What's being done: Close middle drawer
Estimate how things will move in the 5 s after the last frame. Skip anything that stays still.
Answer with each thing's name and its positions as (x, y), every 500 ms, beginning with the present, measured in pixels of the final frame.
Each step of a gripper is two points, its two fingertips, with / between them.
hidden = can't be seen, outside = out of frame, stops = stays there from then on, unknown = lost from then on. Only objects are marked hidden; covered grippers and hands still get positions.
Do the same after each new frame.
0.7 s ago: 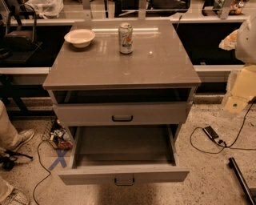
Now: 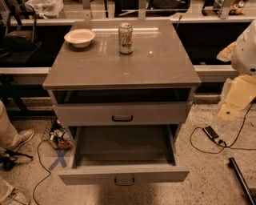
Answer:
grey drawer with black handle: (124, 155) (124, 155) (124, 155) (124, 155) (124, 155) (124, 155) (124, 155) (124, 155) (124, 152) (124, 149) (123, 147)
robot gripper with yellow fingers: (222, 124)/(216, 119) (189, 148)/(184, 143) (168, 164)/(164, 159) (160, 174)/(156, 168) (163, 181)/(160, 176) (166, 187)/(163, 182) (167, 190)/(164, 185) (167, 186)/(165, 181) (165, 180)/(162, 175) (162, 175)/(159, 171) (160, 171)/(158, 167)

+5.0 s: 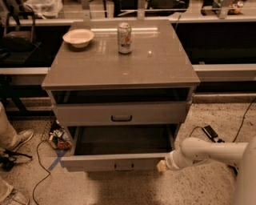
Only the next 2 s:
grey drawer with black handle: (123, 147) (124, 138) (124, 135) stops
robot gripper with yellow fingers: (160, 171)/(158, 167) (155, 163)/(154, 159) (150, 154)/(148, 150) (146, 147)/(144, 143) (146, 147)/(144, 143)

